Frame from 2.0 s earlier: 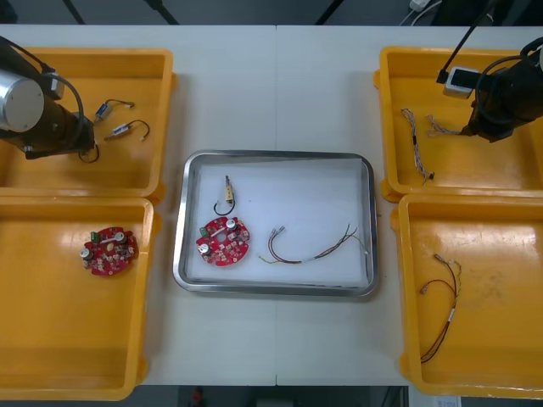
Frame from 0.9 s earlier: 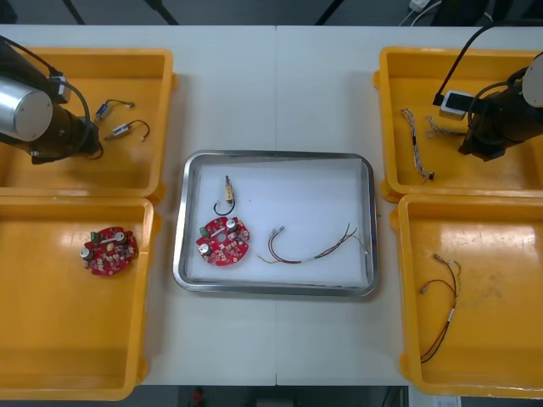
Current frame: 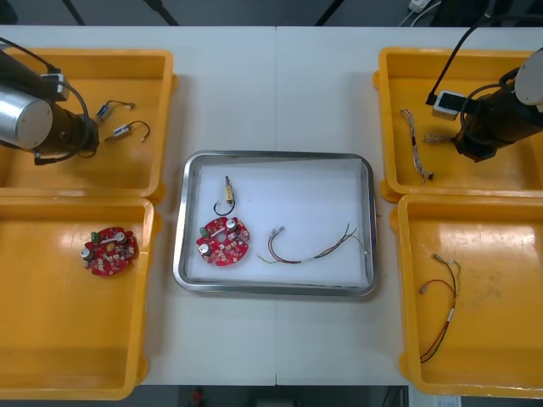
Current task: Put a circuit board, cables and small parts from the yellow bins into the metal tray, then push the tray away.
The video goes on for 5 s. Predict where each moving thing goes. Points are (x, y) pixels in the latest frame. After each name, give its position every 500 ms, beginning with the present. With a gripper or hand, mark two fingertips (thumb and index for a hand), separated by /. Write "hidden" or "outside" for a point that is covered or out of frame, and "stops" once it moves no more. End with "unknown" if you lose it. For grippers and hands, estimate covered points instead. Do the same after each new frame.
twisted black and white cable: (462, 140) (455, 143) (454, 144) (454, 144) (454, 146) (453, 147) (451, 153) (449, 151) (466, 129) (475, 106) (424, 99)
small silver solenoid with black wire: (85, 142) (82, 140) (58, 122) (36, 109) (31, 102) (28, 96) stops
left gripper: (94, 148)/(95, 142) (91, 144)/(91, 138) (66, 122)/(67, 116) (43, 109)/(43, 103) (37, 101)/(37, 95) (35, 95)/(35, 89) stops
right gripper: (453, 142)/(456, 137) (450, 139)/(453, 135) (464, 129)/(468, 121) (467, 134)/(476, 110) (457, 146)/(467, 121) (445, 159)/(454, 138) (442, 153)/(446, 145) (443, 147)/(445, 143) (464, 125)/(466, 121) (475, 102)/(477, 98) (423, 96)/(425, 90)

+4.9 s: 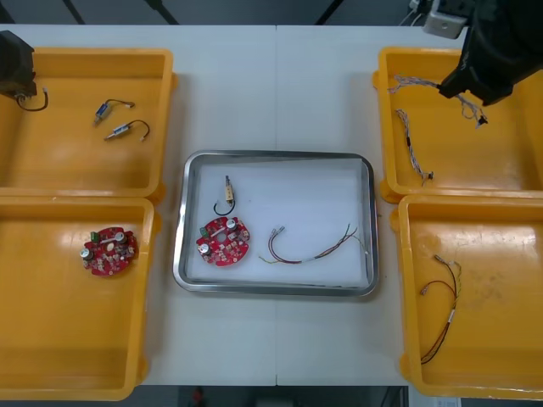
twisted black and white cable: (440, 95) (372, 122) (334, 162) (317, 195) (313, 203) stops
small silver solenoid with black wire: (28, 95) (28, 95) (28, 95) (28, 95) (28, 95) (28, 95) (28, 95) (28, 95) (28, 99) (36, 102) (85, 114)
left gripper: (35, 93)/(35, 87) (35, 93)/(35, 87) (35, 93)/(35, 87) (35, 93)/(35, 87) (35, 93)/(35, 87) (35, 93)/(35, 87) (35, 93)/(35, 87) (35, 93)/(35, 87) (35, 98)/(35, 91) (43, 101)/(43, 94) (91, 114)/(92, 108)
right gripper: (439, 91)/(440, 86) (372, 119)/(375, 114) (330, 160)/(333, 155) (310, 194)/(312, 189) (306, 205)/(309, 194) (326, 192)/(331, 170) (392, 153)/(400, 130) (465, 132)/(479, 105) (503, 145)/(520, 116) (524, 174)/(541, 143) (520, 197)/(534, 169)
human hand: outside outside outside outside (28, 157)/(62, 152) (51, 147)/(82, 134) (26, 147)/(66, 122) outside outside outside outside

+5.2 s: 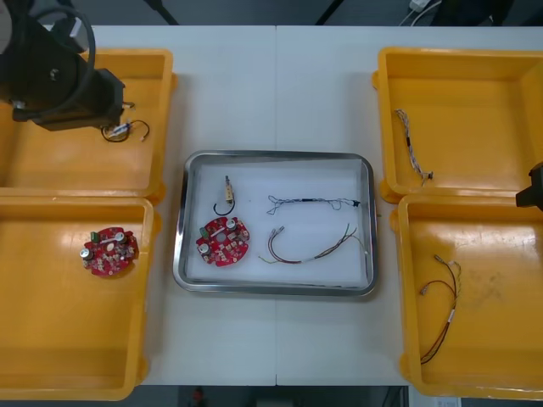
small silver solenoid with black wire: (112, 123) (175, 157) hidden hidden hidden hidden hidden hidden hidden (251, 198) (251, 198)
left gripper: (117, 124)/(118, 117) (183, 156)/(184, 149) (224, 174)/(224, 168) (251, 188)/(252, 182) (257, 196)/(258, 190) (258, 201)/(259, 193) (257, 204)/(259, 189) (257, 205)/(260, 186) (260, 196)/(265, 176) (221, 150)/(230, 125) (126, 124)/(132, 98)

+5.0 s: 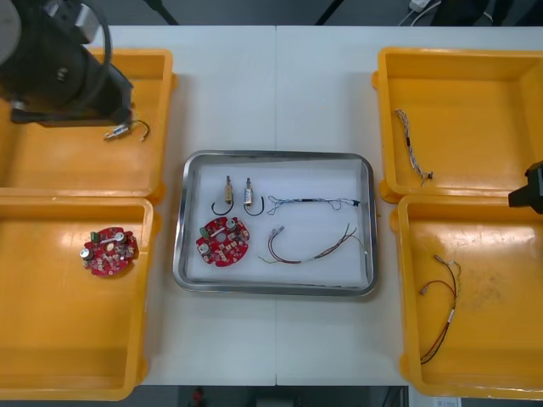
metal tray: (276, 223) (276, 223) (276, 223) (276, 223) (276, 223) (276, 223) (276, 221) (276, 213) (277, 194) (274, 162) (275, 126)
twisted black and white cable: (313, 203) (313, 203) (313, 203) (313, 203) (313, 203) (313, 203) (313, 202) (314, 194) (314, 177) (310, 147) (309, 112)
small silver solenoid with black wire: (251, 198) (251, 198) (251, 198) (251, 198) (251, 198) (251, 198) (251, 196) (253, 188) (254, 170) (251, 141) (252, 109)
small yellow solenoid with black wire: (227, 197) (227, 197) (227, 197) (227, 197) (227, 197) (227, 197) (227, 194) (228, 185) (230, 167) (227, 139) (229, 107)
round red circuit board: (223, 242) (223, 242) (223, 242) (223, 242) (223, 242) (223, 242) (223, 239) (225, 230) (225, 210) (224, 180) (227, 145)
red, black and yellow cable: (312, 248) (312, 248) (312, 248) (312, 248) (312, 248) hidden (312, 246) (313, 237) (312, 218) (309, 184) (309, 146)
left gripper: (126, 124)/(132, 98) (64, 174)/(66, 156) (24, 216)/(25, 204) (9, 221)/(10, 212) (1, 224)/(1, 216) (0, 223)/(0, 216) outside outside outside outside outside
right gripper: (509, 201)/(526, 173) (450, 210)/(461, 185) (386, 223)/(390, 203) (340, 253)/(343, 240) (300, 281)/(303, 274) (280, 297)/(281, 291) (275, 296)/(276, 290) (273, 287)/(274, 281) (276, 267)/(277, 261) (276, 231)/(277, 225) (278, 190)/(279, 184)

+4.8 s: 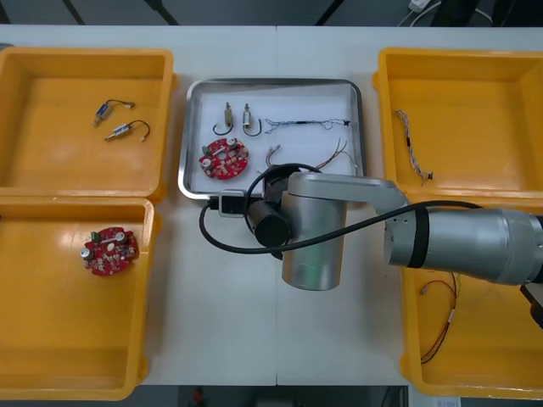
metal tray: (272, 140) (279, 106) (281, 88) (281, 82) (280, 75) stops
twisted black and white cable: (307, 125) (311, 93) (313, 76) (312, 69) (311, 62) hidden (311, 61) stops
small silver solenoid with black wire: (249, 121) (256, 90) (258, 73) (258, 66) (258, 60) stops
small yellow solenoid with black wire: (226, 120) (233, 89) (236, 72) (235, 66) (235, 59) stops
round red circuit board: (224, 159) (232, 125) (235, 108) (235, 100) (235, 93) stops
red, black and yellow cable: (307, 160) (311, 124) (313, 106) (312, 100) (311, 94) hidden (311, 92) stops
right gripper: (275, 205)/(276, 199) (283, 168)/(284, 162) (285, 148)/(286, 142) (284, 139)/(285, 133) (283, 131)/(284, 125) (285, 125)/(286, 119) (336, 123)/(338, 116) (402, 135)/(403, 128) (469, 149)/(469, 142) (508, 173)/(507, 165) (528, 203)/(527, 194)

